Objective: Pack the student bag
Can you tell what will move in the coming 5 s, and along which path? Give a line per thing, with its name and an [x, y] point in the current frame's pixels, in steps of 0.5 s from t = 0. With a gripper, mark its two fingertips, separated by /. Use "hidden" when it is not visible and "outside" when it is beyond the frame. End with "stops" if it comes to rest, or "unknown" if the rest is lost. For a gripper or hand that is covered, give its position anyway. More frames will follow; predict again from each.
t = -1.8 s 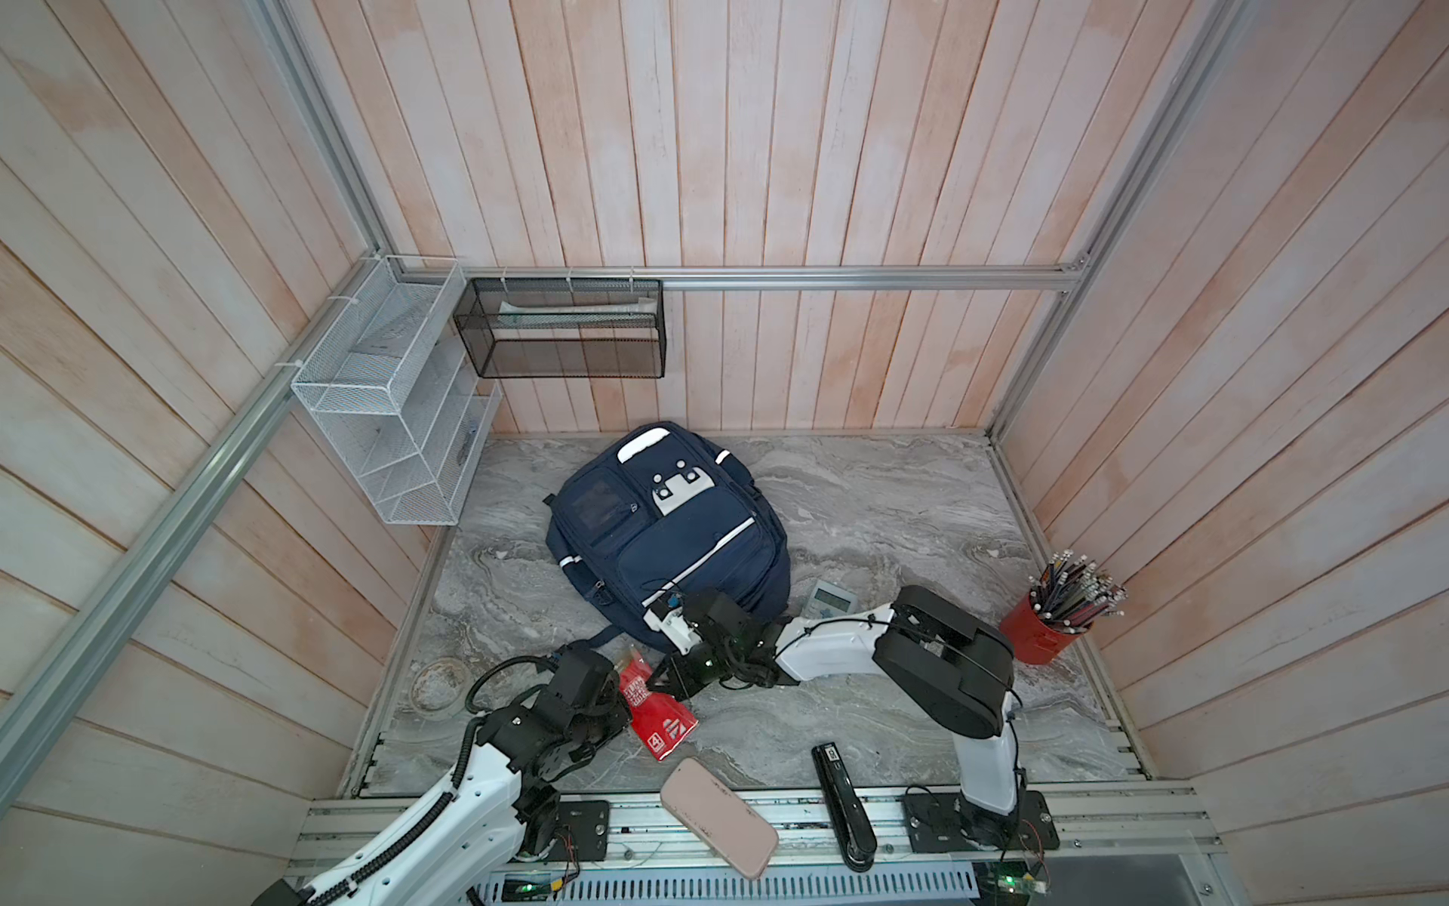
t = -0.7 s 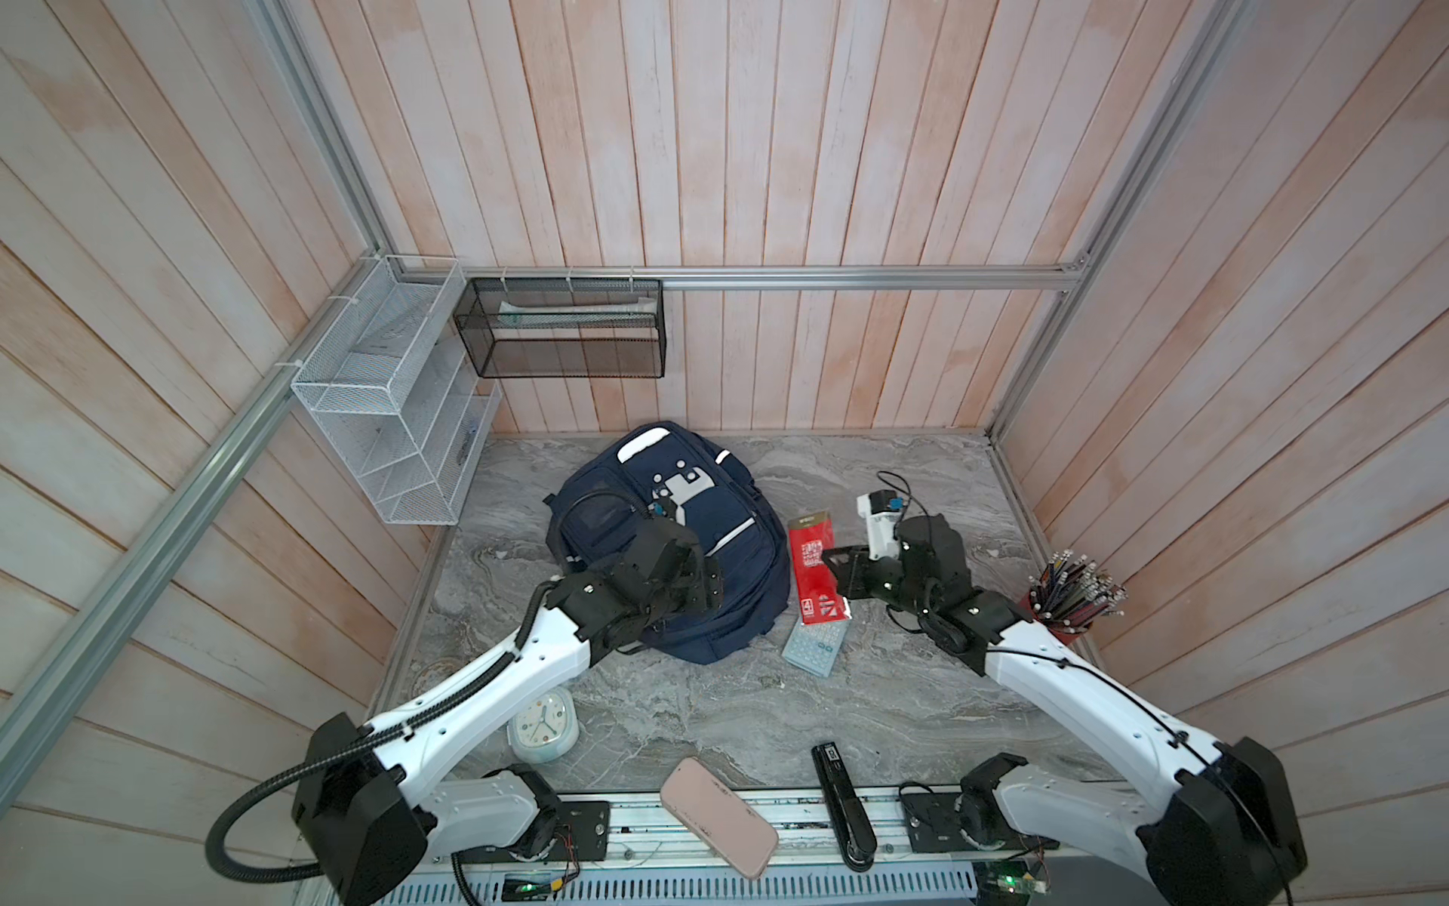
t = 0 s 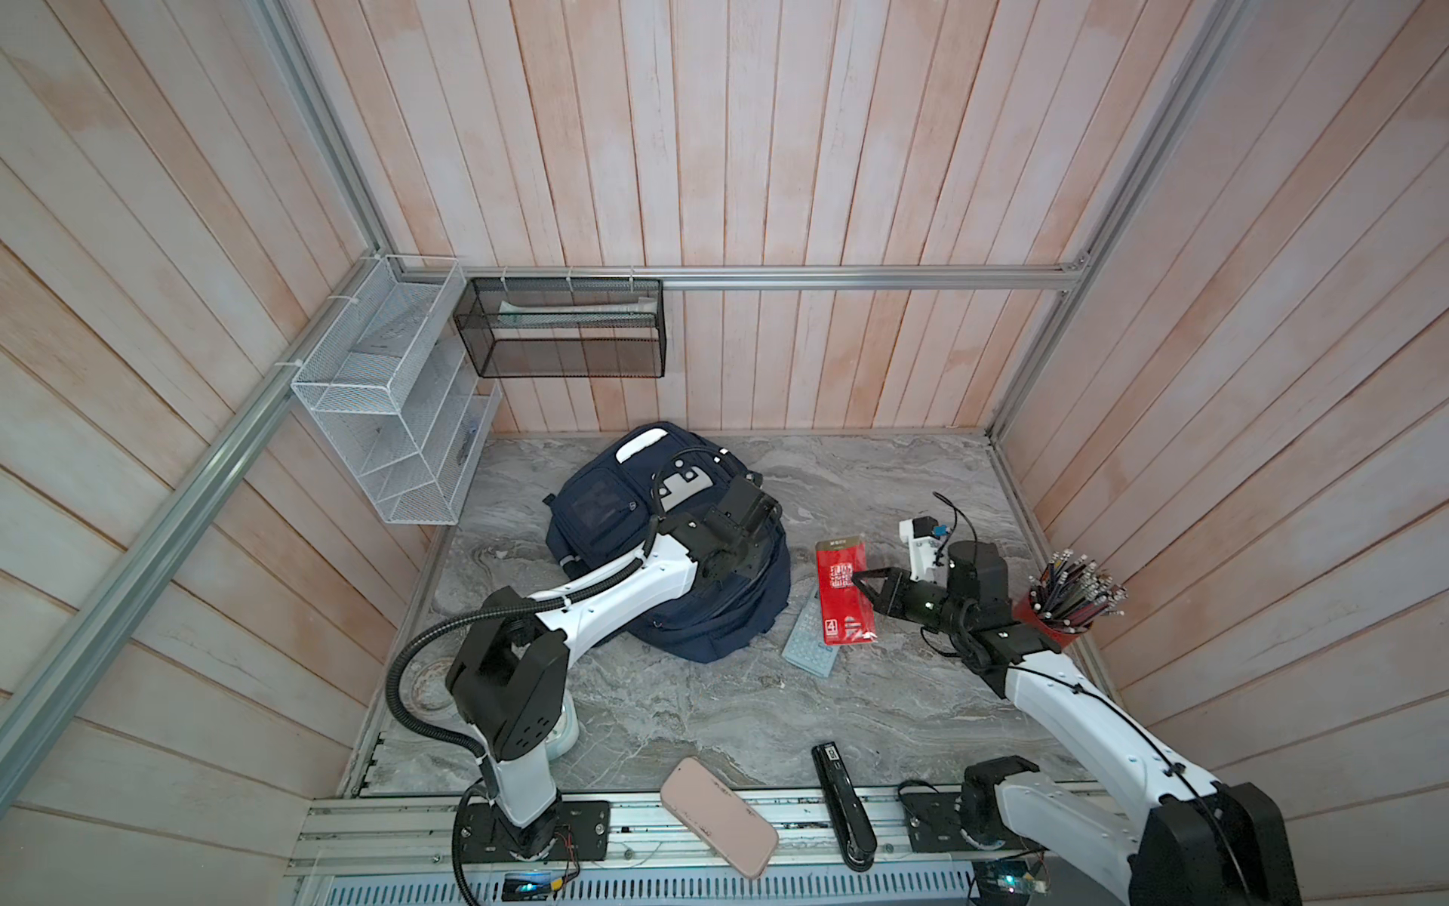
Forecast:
red flat package: [844, 593] [749, 557] hidden hidden hidden hidden hidden hidden hidden hidden hidden
robot's left gripper: [739, 543]/[739, 543] [714, 502]/[715, 502] [725, 503]/[726, 502] [751, 529]/[752, 529] [732, 526]/[760, 519] [609, 537]/[650, 512] [616, 569]/[635, 545] [643, 552]/[643, 552] [650, 555]/[651, 554] stops
robot's right gripper: [855, 577]/[857, 577] [757, 541]/[759, 541] [705, 499]/[708, 503] [781, 523]/[791, 532] [763, 560]/[780, 562] [744, 598]/[765, 601] [788, 522]/[807, 526] [710, 594]/[731, 591] [657, 596]/[680, 591] [662, 584]/[663, 584] [701, 592]/[702, 592]

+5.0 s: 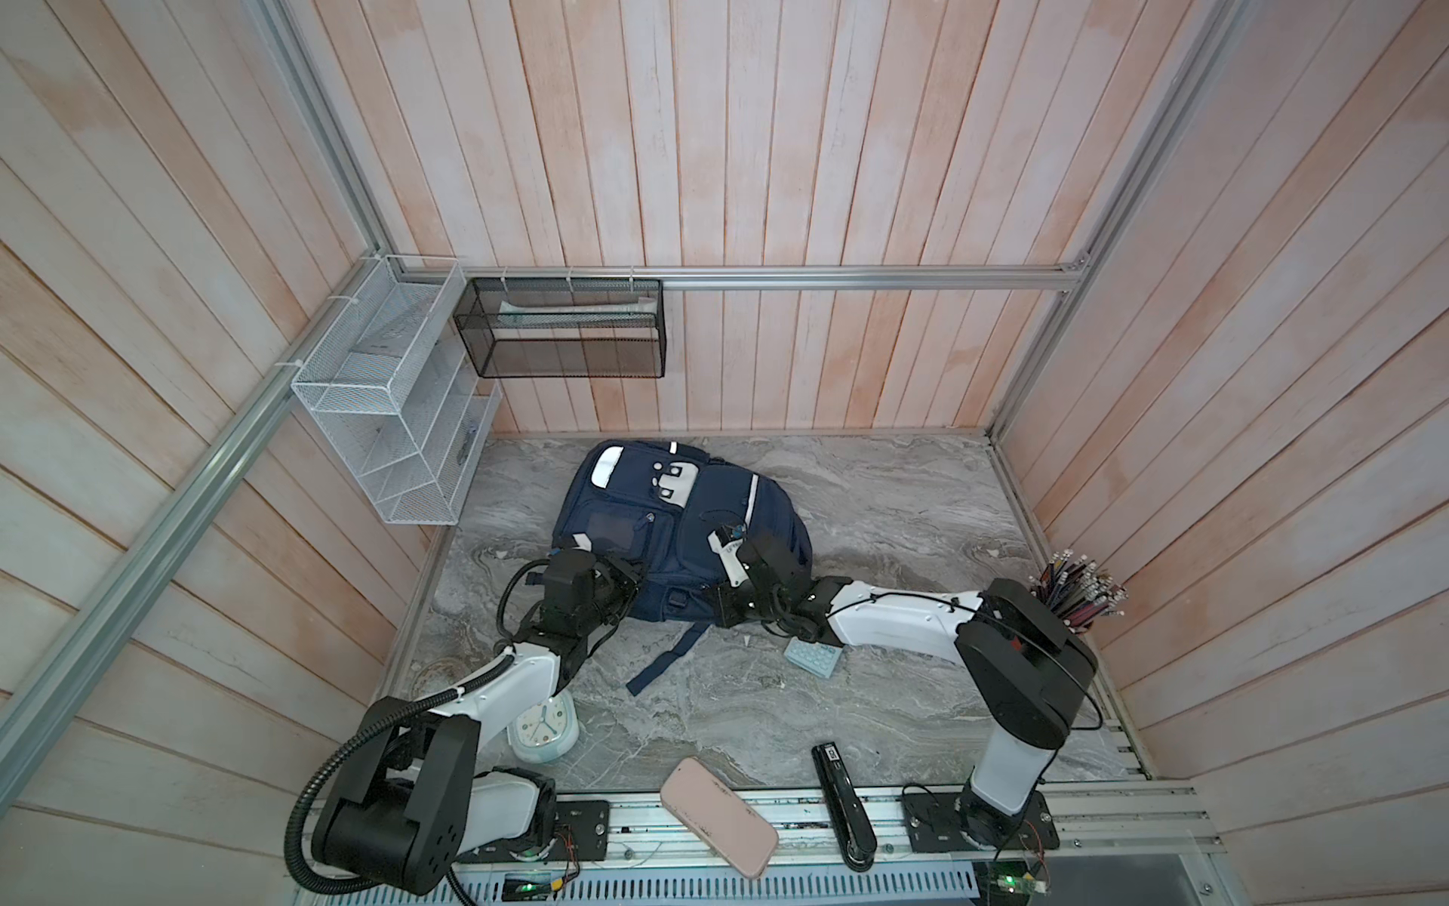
navy blue backpack: [681, 530] [681, 526] [680, 522] [670, 518] [664, 518] [669, 524] [691, 525] [697, 518] [697, 521] [702, 532] [712, 535]
robot's left gripper: [646, 564]/[646, 563] [651, 566]/[651, 565] [627, 521]/[643, 497] [643, 613]/[660, 587] [650, 591]/[651, 590] [654, 597]/[655, 597] [615, 561]/[623, 550] [627, 588]/[643, 567] [658, 570]/[659, 570] [660, 582]/[661, 581] [645, 573]/[647, 570]
robot's right gripper: [707, 593]/[708, 593] [795, 567]/[796, 567] [738, 589]/[739, 589] [661, 599]/[662, 599] [683, 607]/[684, 607] [774, 555]/[774, 554] [729, 598]/[730, 597] [673, 592]/[674, 592] [673, 603]/[674, 602] [775, 562]/[775, 562] [767, 574]/[768, 574]

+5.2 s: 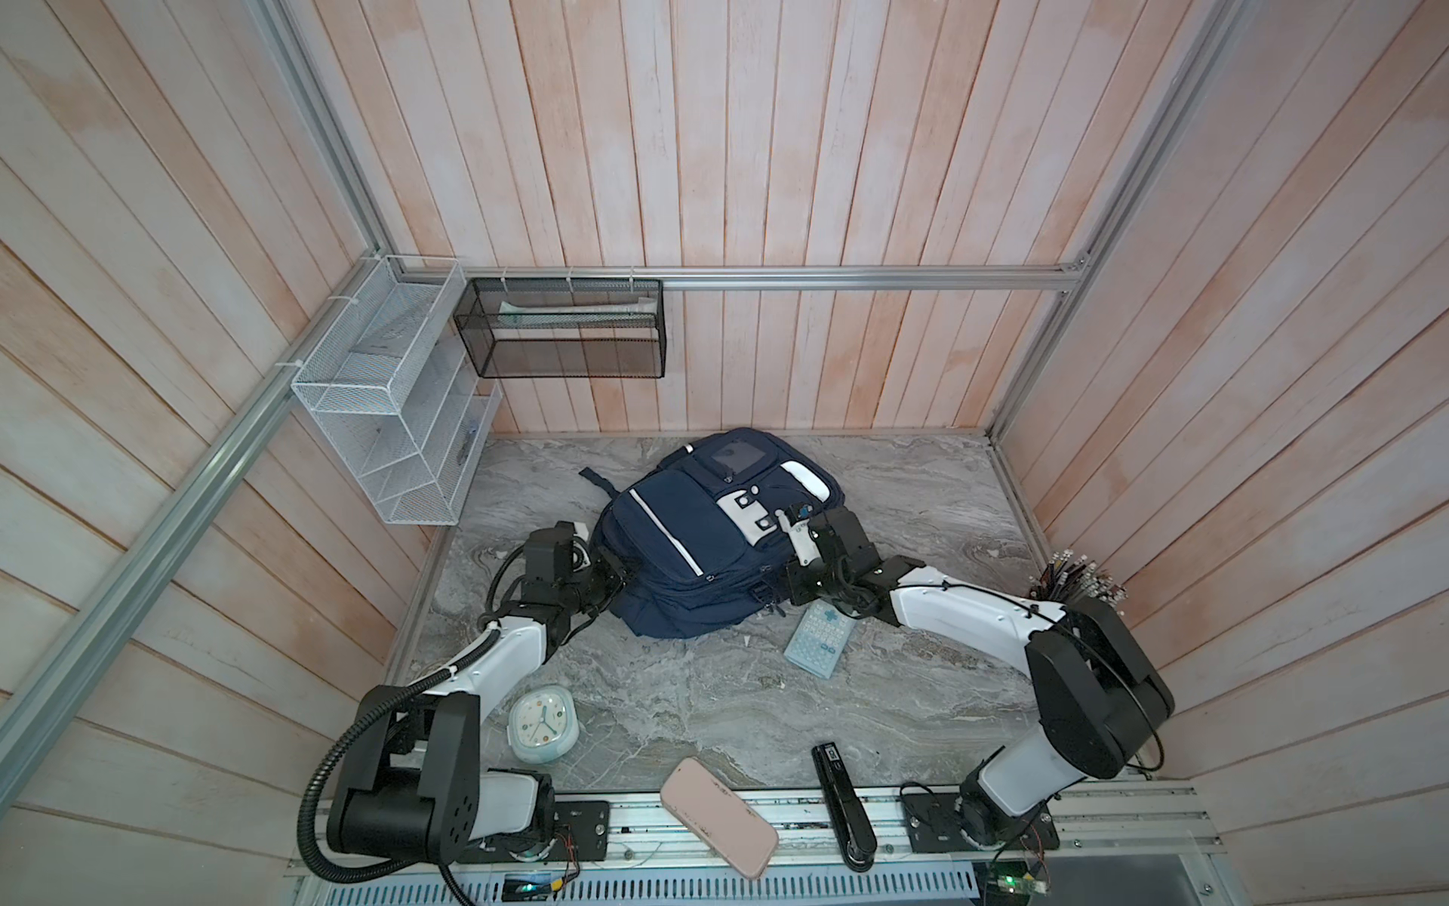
robot's left gripper: [636, 568]/[640, 562] [636, 562]/[653, 550] [661, 575]/[676, 568] [662, 585]/[677, 578] [676, 586]/[693, 581] [684, 568]/[709, 565] [687, 568]/[707, 566] [676, 564]/[677, 564] [645, 560]/[646, 560] [679, 604]/[679, 603] [706, 604]/[706, 604]
robot's right gripper: [776, 574]/[789, 569] [787, 538]/[810, 525] [725, 566]/[728, 549] [719, 562]/[721, 540] [714, 551]/[714, 550] [707, 561]/[707, 560] [706, 558]/[706, 557] [709, 557]/[709, 556] [708, 557]/[708, 556] [742, 566]/[751, 538] [712, 596]/[717, 568]

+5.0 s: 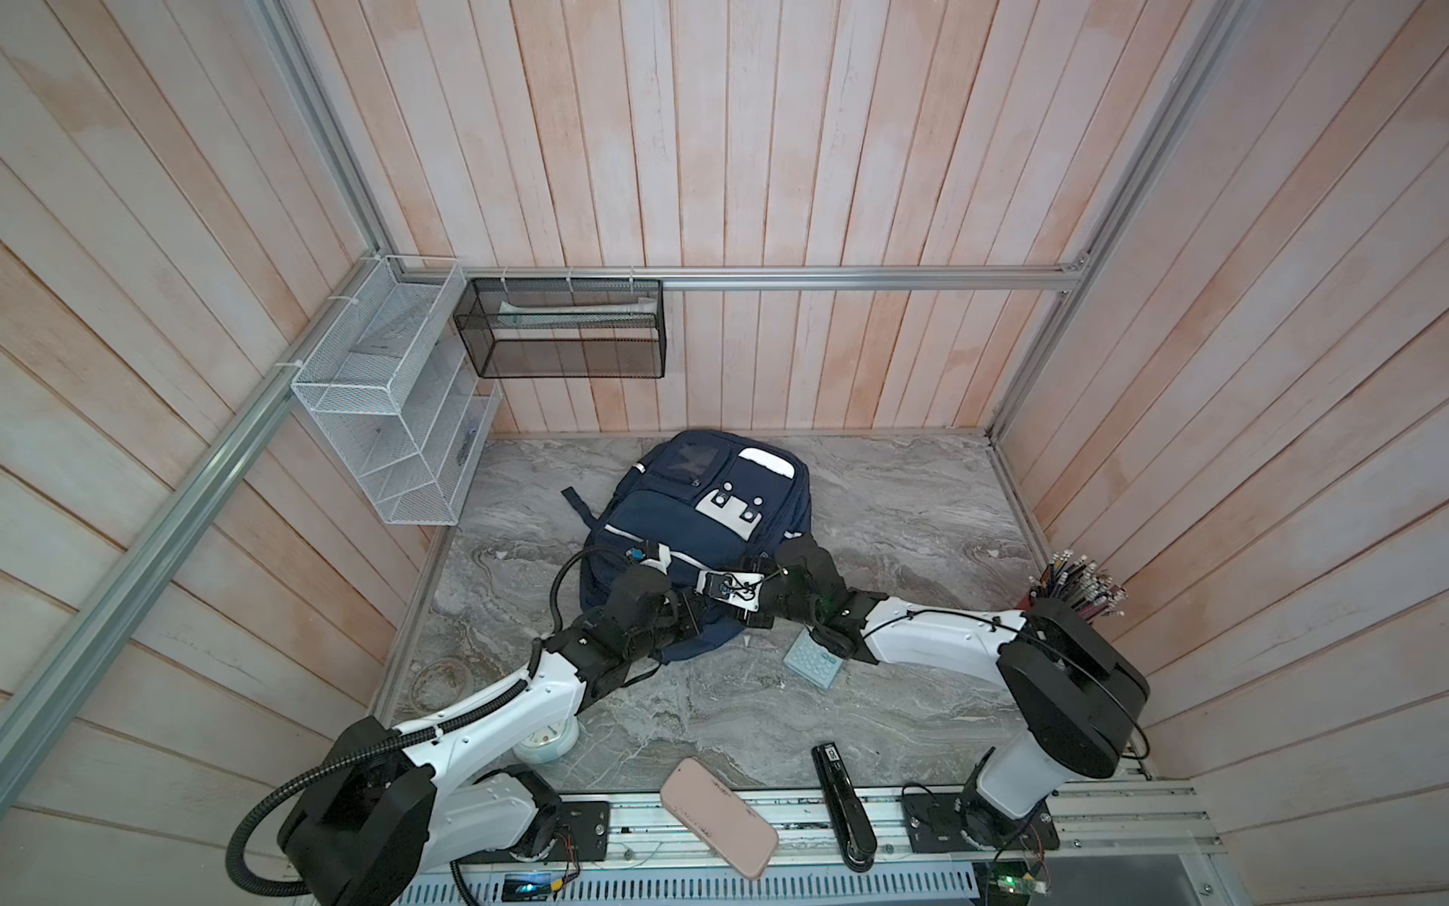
robot's left gripper: [706, 604]/[706, 604] [685, 601]/[685, 600] [620, 578]/[620, 578] [665, 599]/[666, 599] [683, 602]/[684, 602] [634, 580]/[635, 580] [658, 598]/[658, 598] [685, 609]/[685, 609] [649, 591]/[650, 591] [594, 552]/[603, 546] [647, 559]/[679, 559]
robot's right gripper: [712, 596]/[717, 568] [702, 582]/[703, 579] [720, 583]/[721, 581] [761, 556]/[785, 520] [695, 590]/[702, 567] [704, 580]/[704, 579] [730, 565]/[732, 559] [697, 583]/[701, 569] [693, 588]/[693, 586] [707, 594]/[707, 592] [723, 607]/[751, 554]

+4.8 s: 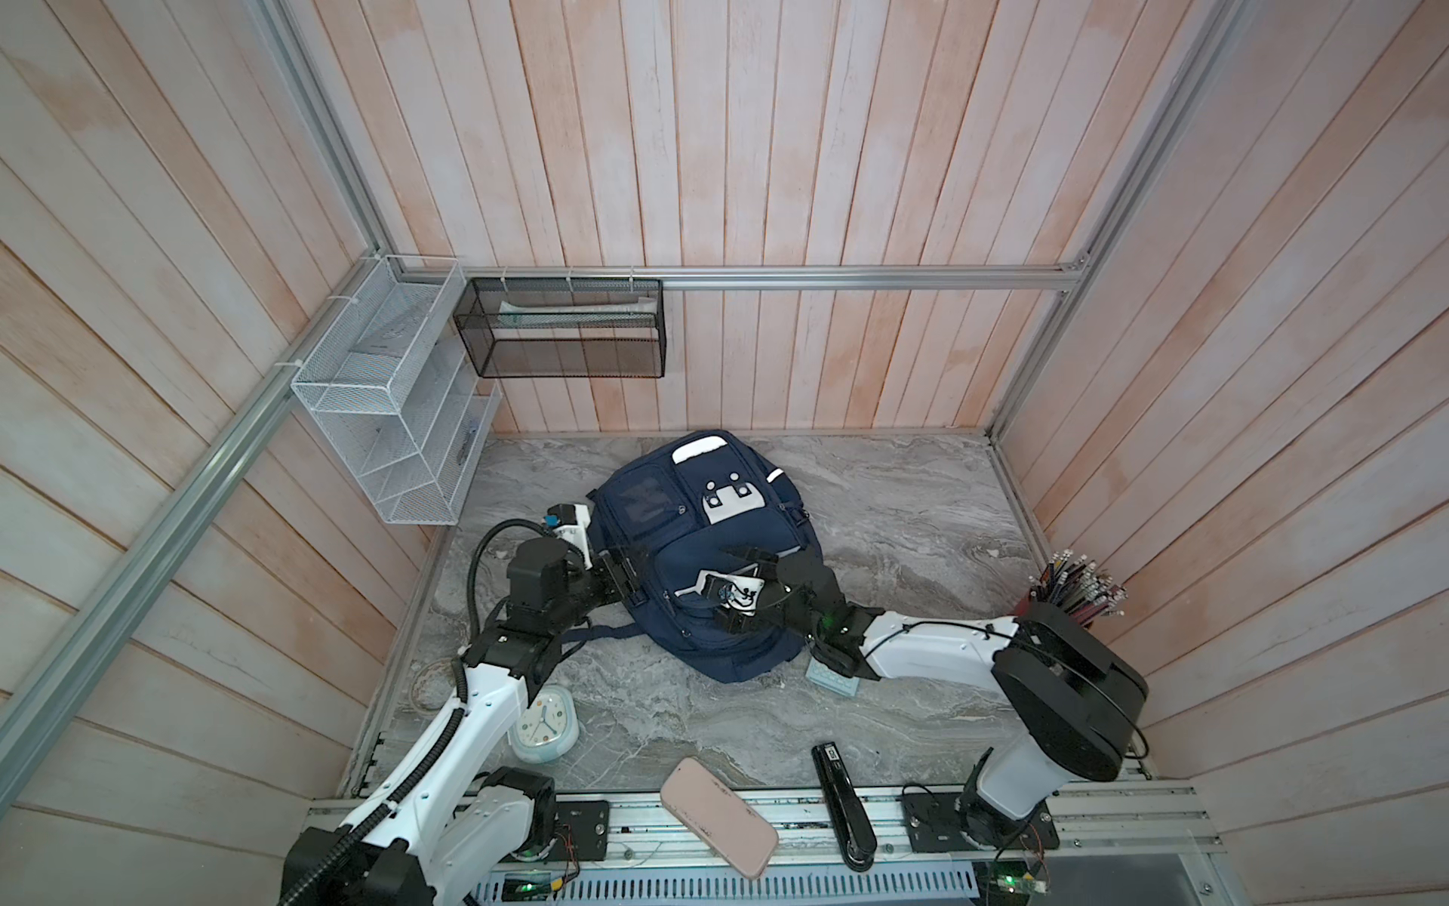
robot's left gripper: [621, 558]/[648, 550] [694, 568]/[738, 588] [721, 561]/[755, 593] [722, 566]/[746, 589] [727, 555]/[736, 561] [704, 556]/[748, 588] [709, 572]/[748, 608] [705, 573]/[743, 609] [705, 572]/[744, 608] [704, 571]/[740, 608] [719, 566]/[753, 607]
robot's right gripper: [706, 601]/[721, 553] [806, 573]/[857, 559] [828, 625]/[878, 631] [824, 612]/[862, 616] [827, 613]/[872, 616] [809, 641]/[859, 641] [807, 649]/[859, 646] [813, 654]/[866, 650] [824, 657]/[879, 654] [822, 662]/[866, 659] [821, 659]/[866, 656]

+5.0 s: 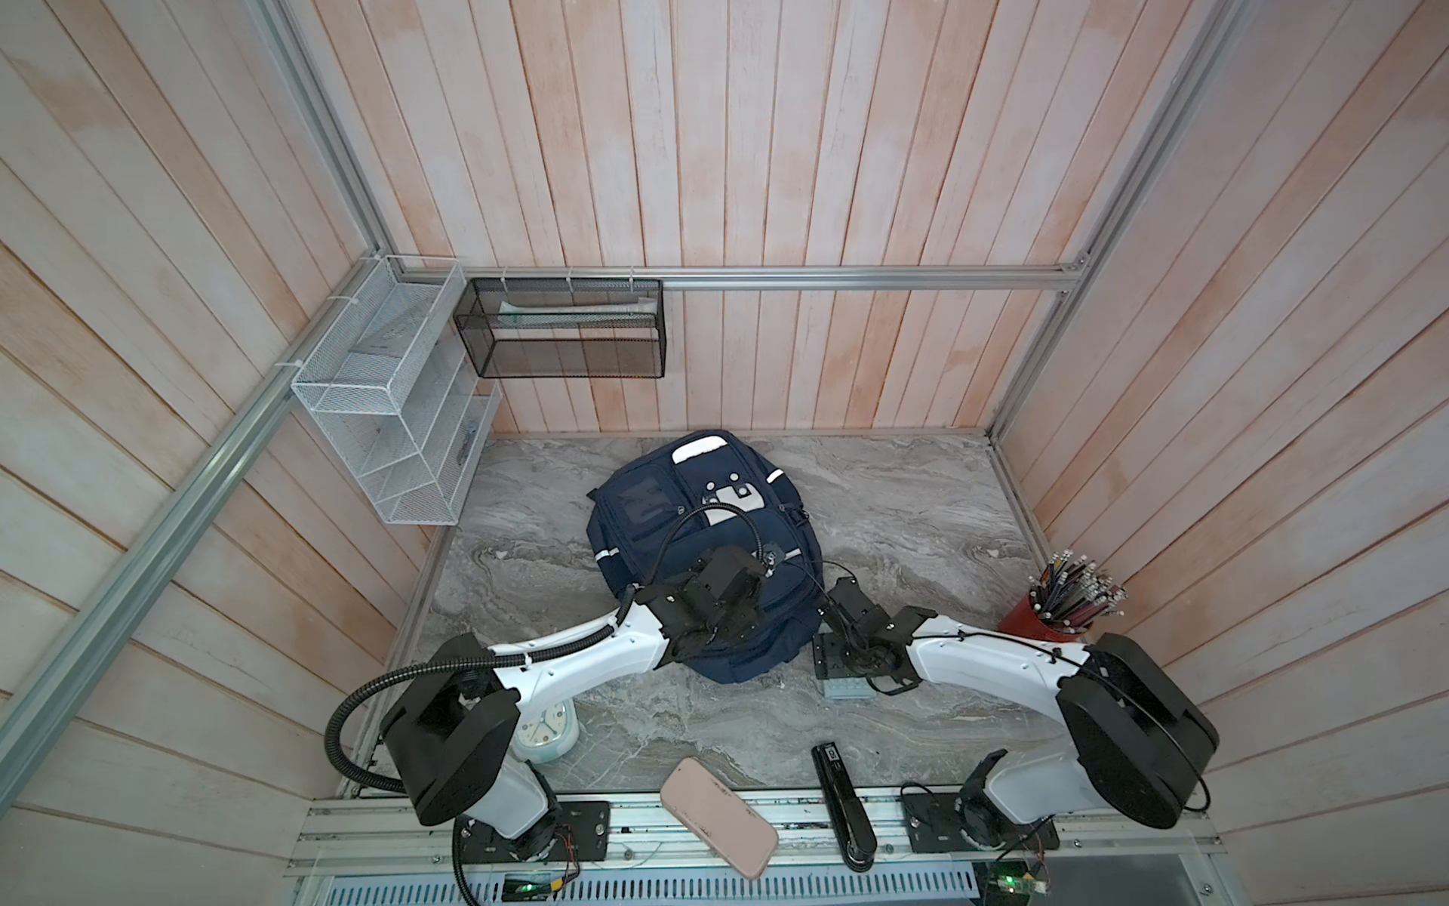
light blue calculator: [844, 655] [848, 653] [849, 640] [816, 569] [788, 552] [772, 544] [766, 541] [762, 542] hidden hidden hidden
robot's left gripper: [718, 567]/[752, 607] [721, 576]/[749, 611] [743, 563]/[744, 564] [754, 538]/[755, 538] [757, 524]/[758, 524] [766, 520]/[767, 520] [753, 524]/[754, 524] [750, 523]/[751, 523] [752, 531]/[753, 531] [752, 534]/[753, 534] [753, 547]/[770, 542]
robot's right gripper: [821, 659]/[866, 656] [821, 657]/[867, 654] [837, 654]/[883, 653] [792, 575]/[834, 574] [749, 546]/[786, 550] [753, 538]/[787, 550] [735, 536]/[768, 551] [738, 541]/[768, 556] [732, 530]/[747, 538] [738, 538]/[756, 547] [774, 570]/[784, 574]

